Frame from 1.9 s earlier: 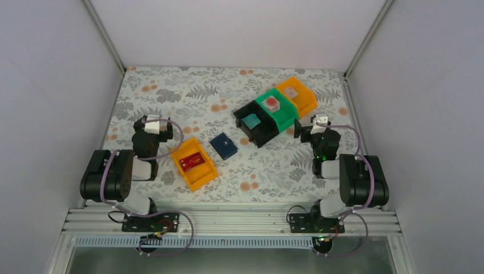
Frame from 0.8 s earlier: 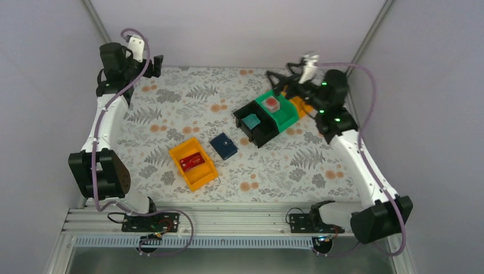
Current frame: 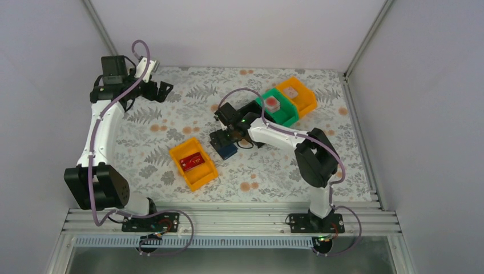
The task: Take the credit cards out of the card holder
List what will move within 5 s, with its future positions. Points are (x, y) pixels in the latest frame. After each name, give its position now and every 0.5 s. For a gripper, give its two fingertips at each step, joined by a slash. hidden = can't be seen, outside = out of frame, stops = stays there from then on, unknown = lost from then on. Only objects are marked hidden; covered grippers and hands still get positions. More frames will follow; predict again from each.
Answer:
blue card holder: (224, 146) (224, 146) (229, 124) (235, 96) (241, 69) (235, 68) (227, 76) (224, 90) (213, 102) stops
robot's left gripper: (152, 76)/(172, 85) (153, 76)/(173, 85) (154, 76)/(174, 86) (155, 77)/(175, 86) (156, 38)/(176, 53) (217, 57)/(230, 78) (227, 68)/(233, 79) (223, 85)/(225, 87) (213, 95)/(215, 97) stops
robot's right gripper: (213, 141)/(233, 133) (216, 155)/(235, 146) (219, 152)/(234, 145) (222, 143)/(235, 137) (232, 77)/(250, 72) (230, 81)/(247, 75) (221, 92)/(237, 83) (225, 101)/(249, 83) (216, 98)/(229, 88) (215, 100)/(227, 91) (213, 103)/(223, 95)

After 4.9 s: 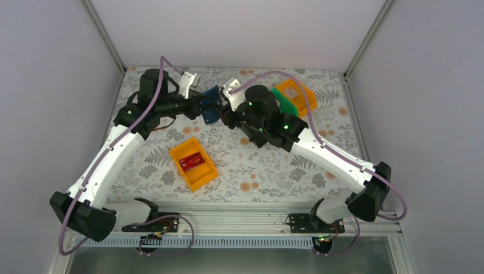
blue card holder: (211, 104) (211, 105) (212, 107) (213, 110) (215, 117) (219, 125) stops
robot's left gripper: (212, 98)/(214, 99) (212, 99)/(214, 100) (212, 100)/(214, 101) (213, 105)/(215, 106) (216, 110)/(218, 112) (219, 116)/(220, 119) (220, 120)/(220, 124) (222, 121)/(222, 125) (224, 119)/(223, 123) (222, 124)/(222, 127) (222, 126)/(221, 130)
robot's right gripper: (212, 104)/(222, 95) (216, 101)/(224, 95) (217, 104)/(219, 102) (230, 100)/(231, 100) (237, 103)/(254, 93) (236, 133)/(246, 107) (232, 133)/(239, 109) (225, 135)/(227, 117) (226, 132)/(226, 131) (231, 137)/(232, 129) (229, 139)/(230, 124)

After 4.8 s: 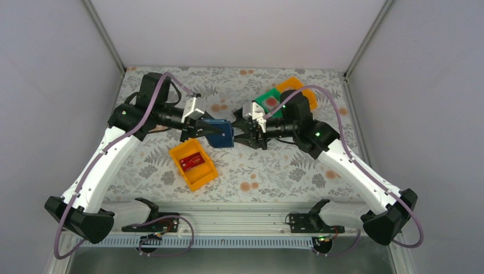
blue card holder: (219, 133) (224, 116) (229, 99) (231, 85) (217, 87) (205, 87) (209, 87) (218, 94) (211, 95) (203, 97) (201, 103)
robot's left gripper: (222, 126)/(221, 130) (222, 125)/(222, 128) (216, 102)/(224, 125) (202, 102)/(219, 118) (199, 101)/(217, 114) (188, 92)/(207, 105) (176, 86)/(195, 97) (185, 96)/(204, 108) (196, 98)/(213, 106) (189, 97)/(208, 103) (186, 97)/(198, 103)
robot's right gripper: (230, 137)/(231, 125) (224, 136)/(224, 128) (231, 107)/(232, 106) (234, 97)/(236, 96) (213, 100)/(215, 99) (210, 97)/(212, 96) (212, 95)/(214, 94) (228, 99)/(230, 99) (214, 104)/(216, 103) (211, 105)/(213, 104) (217, 109)/(219, 108)

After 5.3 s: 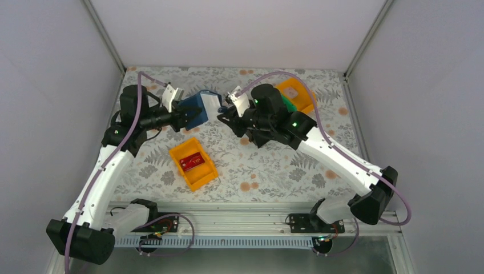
blue card holder: (200, 107) (198, 116) (193, 114) (194, 113) (195, 113) (197, 111) (199, 110) (202, 118) (206, 127) stops
robot's left gripper: (198, 105)/(201, 108) (202, 117)/(202, 117) (195, 110)/(195, 110) (195, 110)/(195, 110) (197, 111)/(197, 111) (195, 109)/(205, 119) (190, 106)/(205, 118) (201, 117)/(201, 117) (203, 126)/(203, 126) stops
robot's right gripper: (218, 115)/(220, 114) (221, 118)/(230, 103) (205, 117)/(222, 98) (201, 113)/(217, 100) (204, 113)/(213, 105) (204, 111)/(206, 110) (204, 102)/(206, 101) (208, 120)/(214, 113) (217, 130)/(225, 116) (216, 129)/(223, 115) (218, 128)/(225, 112)

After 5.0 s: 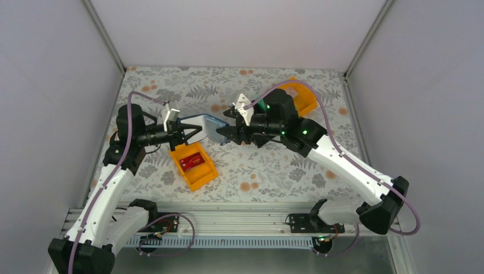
blue card holder: (205, 127) (205, 127) (205, 125) (203, 122) (200, 118) (201, 112) (216, 102) (196, 110) (198, 120) (200, 120) (202, 123)
robot's left gripper: (201, 126)/(201, 126) (201, 126)/(201, 126) (201, 126)/(201, 126) (190, 114)/(203, 126) (183, 112)/(200, 122) (172, 115)/(192, 121) (169, 108)/(189, 115) (199, 119)/(204, 123) (192, 123)/(197, 125) (198, 120)/(200, 124) (198, 124)/(200, 130)
robot's right gripper: (217, 128)/(225, 112) (223, 127)/(231, 111) (219, 124)/(225, 113) (210, 106)/(211, 105) (203, 111)/(205, 110) (214, 112)/(215, 111) (233, 97)/(235, 96) (208, 107)/(210, 106) (207, 119)/(209, 117) (205, 119)/(206, 117) (206, 123)/(207, 121)

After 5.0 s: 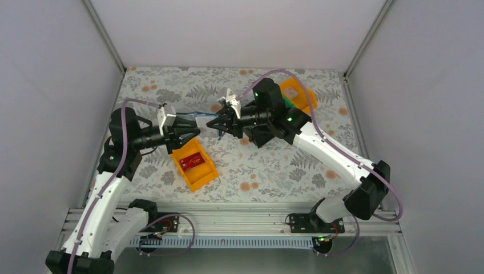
blue card holder: (202, 123) (201, 123) (202, 125) (203, 126) (204, 130) (205, 133) (205, 134) (205, 133) (206, 135) stops
robot's left gripper: (198, 124)/(200, 130) (201, 124)/(201, 126) (200, 125)/(200, 125) (200, 126)/(200, 126) (200, 129)/(200, 129) (199, 133)/(199, 133) (199, 129)/(203, 138) (204, 133)/(204, 133) (203, 132)/(203, 132) (202, 135)/(202, 135) (202, 136)/(202, 136)
robot's right gripper: (207, 123)/(207, 121) (208, 124)/(208, 122) (209, 126)/(209, 122) (209, 132)/(209, 124) (212, 131)/(213, 127) (215, 133)/(215, 130) (214, 133)/(214, 130) (215, 134)/(216, 132) (219, 141)/(220, 134) (221, 137)/(221, 135) (222, 137)/(222, 135)

